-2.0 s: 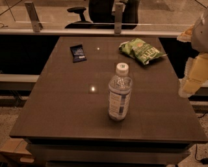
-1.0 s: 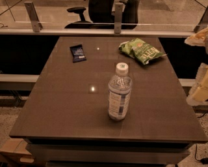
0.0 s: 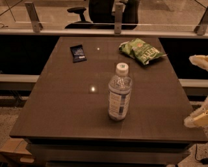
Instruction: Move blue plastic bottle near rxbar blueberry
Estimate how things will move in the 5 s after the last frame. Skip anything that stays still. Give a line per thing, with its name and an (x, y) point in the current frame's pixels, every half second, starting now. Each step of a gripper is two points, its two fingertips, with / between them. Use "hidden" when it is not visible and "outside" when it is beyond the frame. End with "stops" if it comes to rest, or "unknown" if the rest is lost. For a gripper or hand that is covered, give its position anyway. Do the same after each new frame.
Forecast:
robot gripper: (190, 59)/(186, 123) (181, 61)/(175, 122) (172, 64)/(165, 122) (162, 66)/(155, 121) (152, 65)/(146, 120) (141, 64)/(138, 119) (130, 63)/(128, 119) (118, 64)/(117, 111) (110, 71)/(109, 98) (108, 72)/(108, 95) (108, 73)/(107, 94)

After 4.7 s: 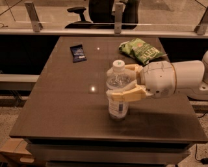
clear plastic bottle with white cap: (118, 91) (117, 91) (115, 85) (113, 75) (111, 63) (107, 52) (102, 43) (98, 38) (94, 39) (90, 41) (88, 43)
robot gripper: (108, 72)/(108, 94) (107, 73)/(107, 94) (104, 68)/(104, 88) (102, 58)/(102, 78) (102, 47)/(101, 66) (99, 36)/(97, 53) (94, 28)/(91, 42) (90, 24)/(87, 37) (86, 26)/(84, 38) (83, 28)/(79, 39) (82, 30)/(78, 41)

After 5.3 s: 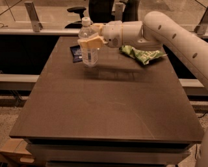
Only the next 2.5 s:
robot gripper: (82, 31)/(79, 42) (82, 33)/(79, 44) (81, 34)/(78, 44) (82, 33)/(78, 46) (84, 30)/(79, 51) (86, 28)/(79, 56)

